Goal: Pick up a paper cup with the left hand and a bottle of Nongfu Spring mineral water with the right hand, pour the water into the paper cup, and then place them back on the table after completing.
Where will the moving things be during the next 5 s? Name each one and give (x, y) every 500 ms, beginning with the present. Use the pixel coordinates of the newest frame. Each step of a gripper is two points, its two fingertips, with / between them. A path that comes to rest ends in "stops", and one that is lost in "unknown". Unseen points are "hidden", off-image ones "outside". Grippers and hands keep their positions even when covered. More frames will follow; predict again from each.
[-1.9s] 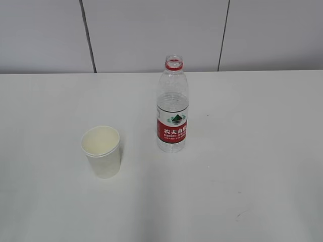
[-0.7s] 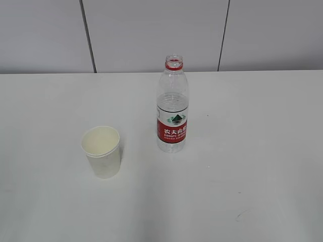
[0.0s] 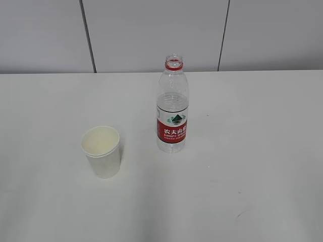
robot's left gripper: outside outside outside outside outside/(17, 108) (10, 132)/(36, 137) (35, 148)/(59, 155) (45, 146)/(68, 156) (41, 145)/(63, 156) stops
robot's right gripper: outside outside outside (312, 118)/outside (270, 128)/(296, 112) (256, 125)/(279, 109) (253, 124)/(276, 107) stops

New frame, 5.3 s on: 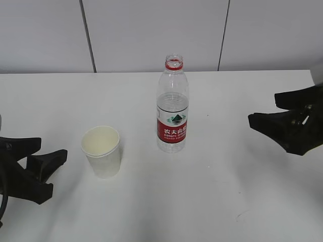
robot's left gripper: (42, 145)/(62, 155) (43, 146)/(61, 155) (43, 146)/(61, 155) (49, 165)/(64, 173) (40, 150)/(42, 151) (44, 167)/(44, 167) (38, 164)/(64, 176) (46, 167)/(71, 182) (69, 161)/(91, 176) (92, 148)/(112, 162) (101, 146)/(116, 157)
robot's right gripper: (253, 125)/(275, 107) (259, 133)/(280, 116) (253, 119)/(282, 104) (251, 102)/(282, 91) (246, 100)/(276, 85) (241, 107)/(270, 93) (239, 110)/(267, 97) (207, 130)/(230, 115) (200, 133)/(222, 118) stops

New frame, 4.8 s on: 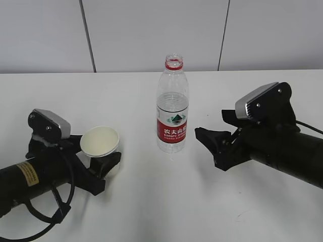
white paper cup: (102, 151) (104, 153) (102, 152) (102, 152) (102, 152) (101, 147) (105, 146) (112, 145) (117, 145) (120, 147) (119, 151)
clear water bottle with red label: (173, 107) (173, 107) (173, 107) (172, 105) (172, 104) (171, 103) (167, 97) (160, 90) (155, 91) (153, 89) (154, 85)
robot's left gripper: (97, 143)/(116, 156) (101, 146)/(116, 158) (99, 144)/(113, 155) (98, 144)/(113, 156) (98, 144)/(113, 155) (96, 146)/(111, 156) (102, 133)/(116, 144) (111, 133)/(124, 147) (116, 133)/(128, 149) (118, 136)/(129, 152) (118, 140)/(128, 157)
robot's right gripper: (200, 131)/(222, 116) (191, 138)/(212, 124) (179, 138)/(199, 124) (171, 126)/(191, 113) (161, 120)/(180, 107) (163, 116)/(176, 106) (166, 109)/(177, 95) (161, 101)/(168, 84) (161, 96)/(164, 78) (159, 87)/(162, 69) (163, 83)/(164, 66)

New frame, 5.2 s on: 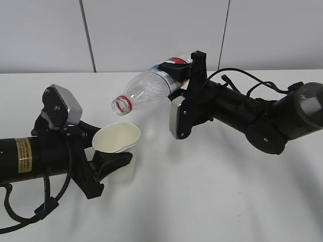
white paper cup: (118, 152) (117, 150) (117, 150) (117, 150) (117, 150) (116, 150) (116, 149) (116, 147) (111, 141) (107, 136) (104, 138)
clear water bottle with red label: (154, 84) (153, 86) (153, 86) (153, 86) (153, 86) (155, 87) (158, 87) (160, 88) (167, 84) (173, 84) (175, 95)
robot's left gripper: (116, 140)/(127, 156) (115, 138)/(126, 154) (115, 138)/(126, 154) (115, 138)/(126, 154) (115, 138)/(126, 154) (115, 139)/(126, 154) (115, 139)/(126, 154) (114, 134)/(125, 149) (109, 126)/(121, 139) (104, 126)/(117, 137) (102, 128)/(116, 138)
robot's right gripper: (165, 82)/(166, 65) (165, 81)/(166, 65) (166, 81)/(165, 65) (166, 80)/(165, 65) (166, 80)/(165, 65) (166, 80)/(165, 64) (166, 79)/(165, 64) (170, 89)/(174, 72) (165, 95)/(177, 81) (164, 103)/(177, 93) (167, 116)/(179, 107)

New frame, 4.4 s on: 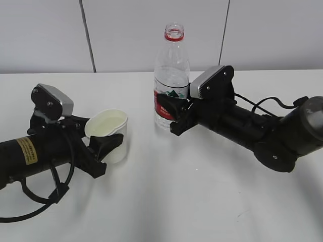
white paper cup: (108, 136) (105, 138) (102, 140) stops
clear water bottle with red label: (172, 81) (175, 92) (177, 103) (177, 109) (176, 112) stops
robot's left gripper: (106, 127)/(119, 138) (100, 125)/(115, 135) (99, 133)/(113, 141) (98, 132)/(113, 141) (97, 132)/(114, 142) (94, 132)/(115, 144) (75, 151)/(98, 163) (44, 153)/(72, 160) (10, 149)/(39, 152) (14, 142)/(43, 143) (11, 118)/(39, 121)
robot's right gripper: (163, 95)/(175, 86) (167, 116)/(179, 107) (167, 116)/(180, 107) (167, 117)/(179, 108) (167, 125)/(179, 115) (165, 133)/(186, 117) (181, 143)/(203, 129) (214, 135)/(238, 127) (249, 115)/(276, 111) (265, 103)/(292, 102) (257, 100)/(284, 100)

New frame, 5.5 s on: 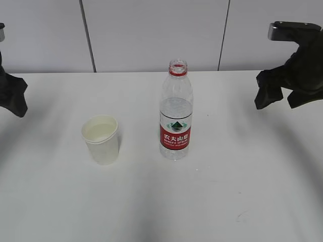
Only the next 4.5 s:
robot's left gripper: outside/(22, 110) outside/(4, 118) outside outside outside outside stops
robot's right gripper: (261, 105)/(290, 104) (301, 104)/outside (301, 106)/outside outside outside outside outside stops

